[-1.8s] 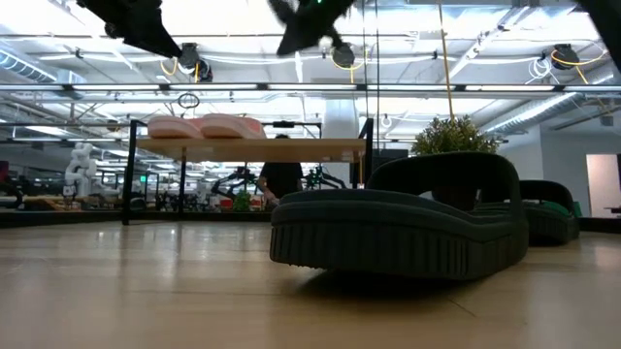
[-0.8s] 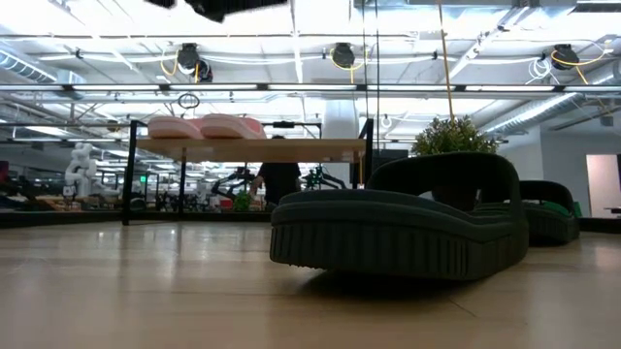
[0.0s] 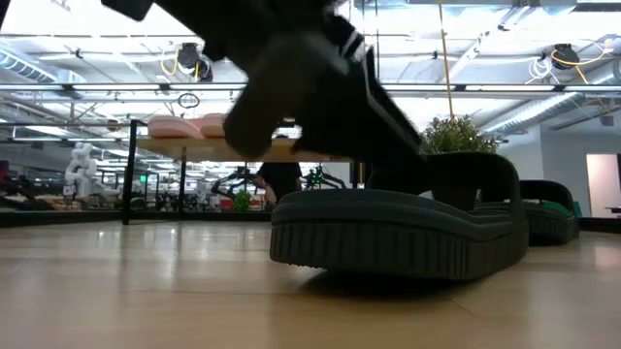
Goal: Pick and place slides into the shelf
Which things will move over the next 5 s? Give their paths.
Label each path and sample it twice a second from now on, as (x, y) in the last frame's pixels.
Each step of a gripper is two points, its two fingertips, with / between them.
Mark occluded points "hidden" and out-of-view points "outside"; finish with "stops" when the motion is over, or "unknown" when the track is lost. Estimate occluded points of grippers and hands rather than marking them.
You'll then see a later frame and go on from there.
black slide sandal: (400, 221) (398, 220) (372, 178) (329, 111) (286, 43) (297, 91) (290, 111) (287, 120) stops
robot's left gripper: (415, 137)/(417, 161) (405, 177)/(410, 201) (361, 132)/(361, 133) outside (277, 45)/(277, 45) (292, 94)/(292, 94) (283, 111)/(283, 111) (279, 119)/(279, 119) (278, 123)/(278, 123) stops

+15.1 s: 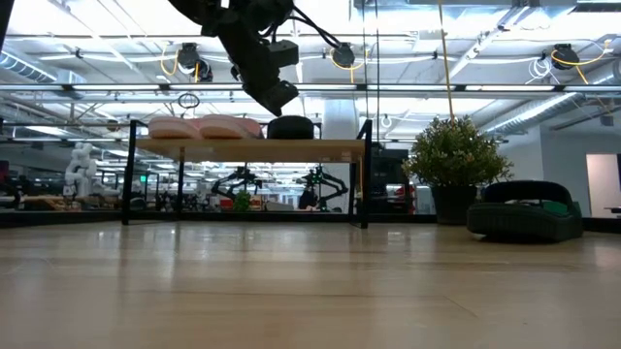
robot's left gripper: (279, 114)/(279, 114) (280, 111)/(280, 111) (278, 72)/(279, 73) (243, 38)/(244, 39) (234, 36)/(235, 36) stops
robot's right gripper: outside outside outside (401, 31)/(401, 31) (503, 132)/(502, 133) (544, 170)/(545, 169) (536, 170)/(540, 170) (526, 172)/(532, 171) (530, 185)/(534, 182) (527, 187)/(532, 183) (524, 192)/(528, 187)

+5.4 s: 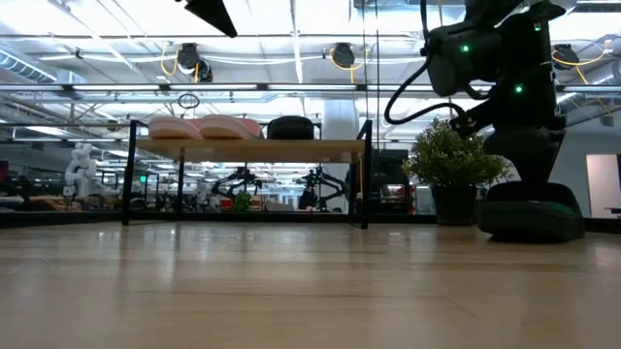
black slide sandal: (532, 213) (535, 212) (505, 118) (400, 42) (344, 55) (330, 93) (332, 96) (335, 106) (335, 111) (331, 114) (331, 115)
robot's left gripper: (234, 36)/(235, 36) (234, 36)/(235, 37) (214, 48)/(214, 49) (196, 56)/(196, 58) (179, 57)/(179, 59) (157, 42)/(158, 44) stops
robot's right gripper: (537, 202)/(541, 195) (542, 202)/(542, 201) (505, 154)/(505, 154) (400, 44)/(400, 44) (353, 52)/(353, 52) (338, 101)/(338, 101) (345, 94)/(345, 94) (344, 100)/(344, 100) (344, 105)/(344, 105) (339, 115)/(339, 115) (344, 110)/(344, 110)

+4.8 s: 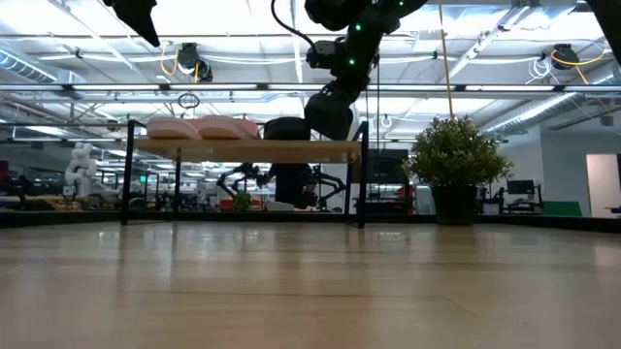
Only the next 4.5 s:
black slide sandal: (329, 115) (335, 114) (336, 116) (337, 118) (339, 120) (340, 124) stops
robot's right gripper: (341, 114)/(341, 114) (344, 107)/(344, 107) (343, 111)/(343, 111) (346, 113)/(346, 113) (349, 117)/(349, 117) (347, 121)/(347, 121) (343, 131)/(343, 131) (341, 131)/(341, 131) (340, 131)/(340, 131) (335, 129)/(335, 129)

